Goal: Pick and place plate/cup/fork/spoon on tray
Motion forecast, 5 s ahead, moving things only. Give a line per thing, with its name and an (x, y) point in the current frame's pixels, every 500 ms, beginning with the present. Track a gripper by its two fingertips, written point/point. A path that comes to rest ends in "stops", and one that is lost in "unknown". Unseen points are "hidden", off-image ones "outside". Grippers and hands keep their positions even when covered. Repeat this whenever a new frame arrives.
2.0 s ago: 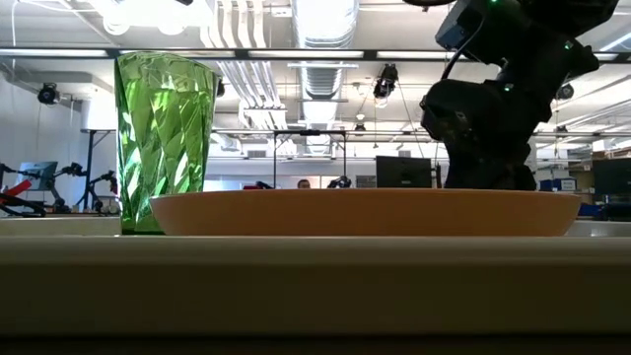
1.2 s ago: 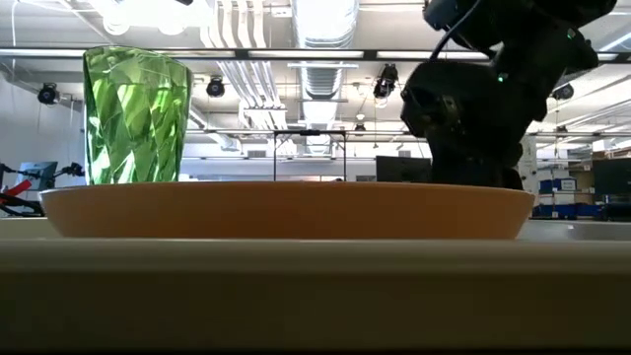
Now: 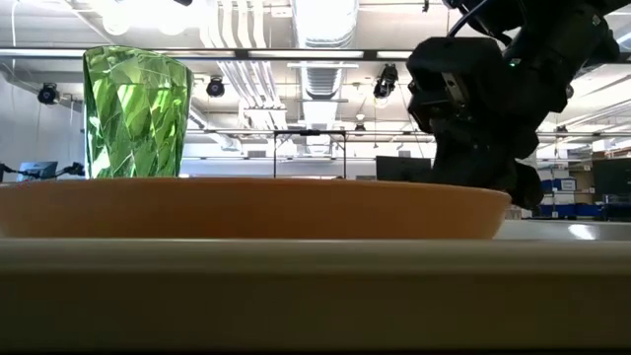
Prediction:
orange plate: (244, 213) (234, 212) (229, 212) stops
black robot gripper: (416, 215)/(483, 223) (400, 179)/(484, 185) (380, 156)/(469, 162) (367, 168)/(436, 172) (373, 199)/(411, 200) (355, 214)/(388, 214) (357, 220)/(383, 220) (358, 231)/(378, 231) (356, 232)/(372, 232) (362, 233)/(369, 233) (370, 222)/(374, 222)

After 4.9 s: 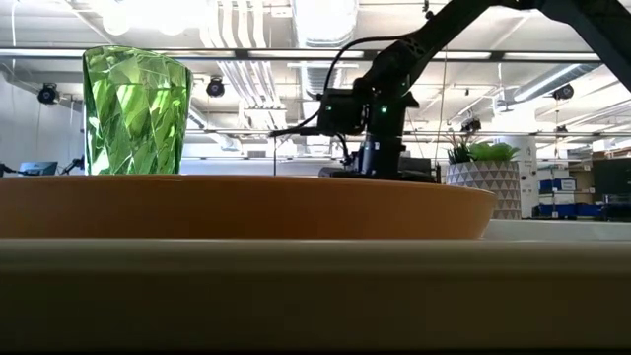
metal spoon: hidden (373, 178) (425, 155) (476, 144) (521, 182) (565, 220) (575, 235) (571, 237) stops
black robot gripper: (369, 233)/(374, 233) (373, 179)/(378, 179) (423, 157)/(429, 157) (476, 147)/(482, 147) (541, 188)/(548, 187) (607, 230)/(613, 228) (626, 250)/(629, 248) (619, 254)/(629, 251) (520, 180)/(537, 182) (401, 119)/(418, 125) (338, 148)/(353, 151)

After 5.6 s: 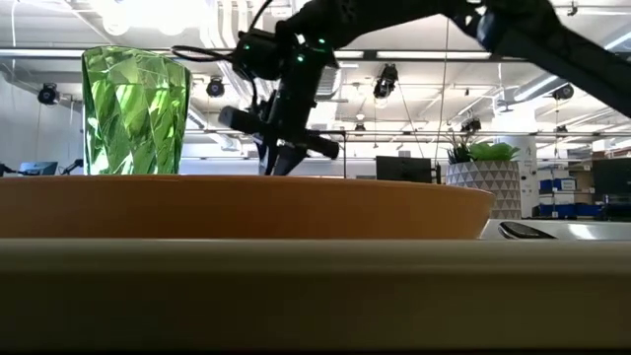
fork with wooden handle: hidden hidden hidden hidden hidden hidden hidden (372, 37) (474, 39) (516, 74) (542, 117)
black robot gripper: (262, 183)/(275, 182) (252, 189)/(272, 189) (252, 210)/(271, 210) (253, 224)/(271, 225) (260, 228)/(270, 229) (284, 186)/(293, 187) (320, 115)/(333, 115) (355, 44)/(373, 43) (468, 29)/(498, 29) (509, 66)/(546, 67) (533, 117)/(576, 118)

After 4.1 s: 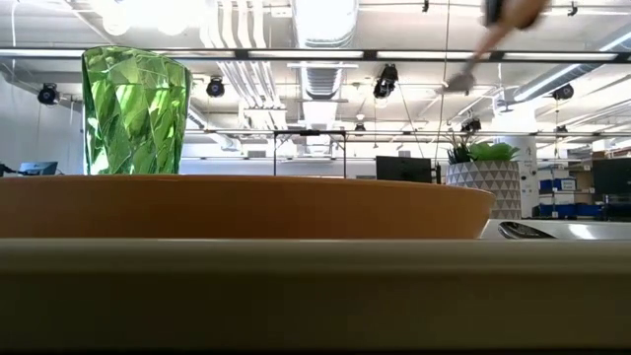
fork with wooden handle: (495, 39) (521, 82) (547, 126) (558, 185) hidden hidden hidden hidden hidden (566, 228) hidden
black robot gripper: (490, 26)/(523, 26) (514, 76)/(552, 77) (538, 127)/(582, 128) (544, 191)/(590, 190) (544, 250)/(590, 247) (545, 263)/(590, 259) (547, 265)/(591, 261) (548, 266)/(591, 262) (547, 251)/(588, 246) (537, 217)/(573, 213) (495, 146)/(519, 148)

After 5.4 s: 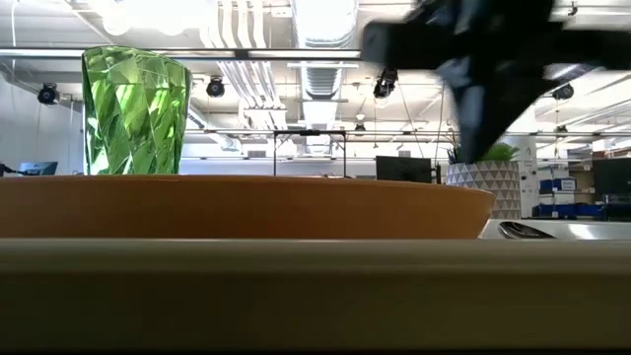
green faceted cup: (136, 148) (136, 148) (136, 148) (136, 148) (135, 149) (171, 159) (205, 167) (214, 169) stops
orange plate: (227, 212) (227, 212) (227, 212) (227, 212) (223, 212) (274, 214) (304, 215) (309, 215) stops
beige tray: (315, 290) (315, 290) (315, 290) (315, 290) (313, 283) (310, 252) (311, 241) (316, 238) stops
metal spoon: (569, 237) (569, 237) (569, 237) (569, 237) (553, 235) (501, 228) (482, 224) stops
black robot gripper: (465, 163)/(472, 161) (363, 155)/(368, 154) (334, 189)/(341, 188) (317, 218)/(325, 218) (314, 233)/(321, 233) (315, 230)/(322, 230) (328, 228)/(334, 228) (332, 228)/(338, 228) (333, 228)/(339, 228) (342, 195)/(347, 194) (333, 46)/(407, 53)

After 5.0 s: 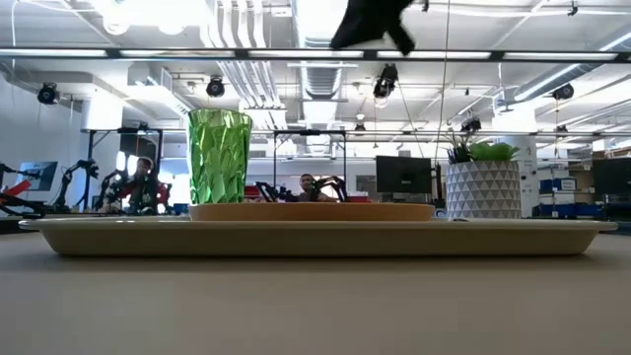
green faceted cup: (219, 170) (219, 170) (219, 170) (219, 170) (219, 170) (219, 170) (219, 170) (219, 170) (216, 170) (210, 170) (205, 171)
orange plate: (312, 215) (312, 215) (312, 215) (312, 215) (312, 215) (312, 215) (312, 215) (312, 215) (307, 215) (295, 215) (282, 215)
beige tray: (318, 237) (318, 237) (318, 237) (318, 237) (318, 237) (318, 237) (318, 237) (318, 237) (314, 237) (302, 237) (286, 237)
metal spoon: (477, 224) (477, 224) (477, 224) (477, 224) (477, 224) (477, 224) (477, 224) (477, 224) (474, 224) (468, 224) (461, 224)
black robot gripper: (333, 46)/(407, 53) (413, 34)/(468, 40) (526, 118)/(533, 117) (537, 160)/(546, 160) (548, 202)/(558, 202) (555, 228)/(566, 228) (554, 230)/(565, 230) (553, 231)/(564, 231) (551, 234)/(562, 234) (547, 237)/(558, 237) (532, 222)/(542, 222)

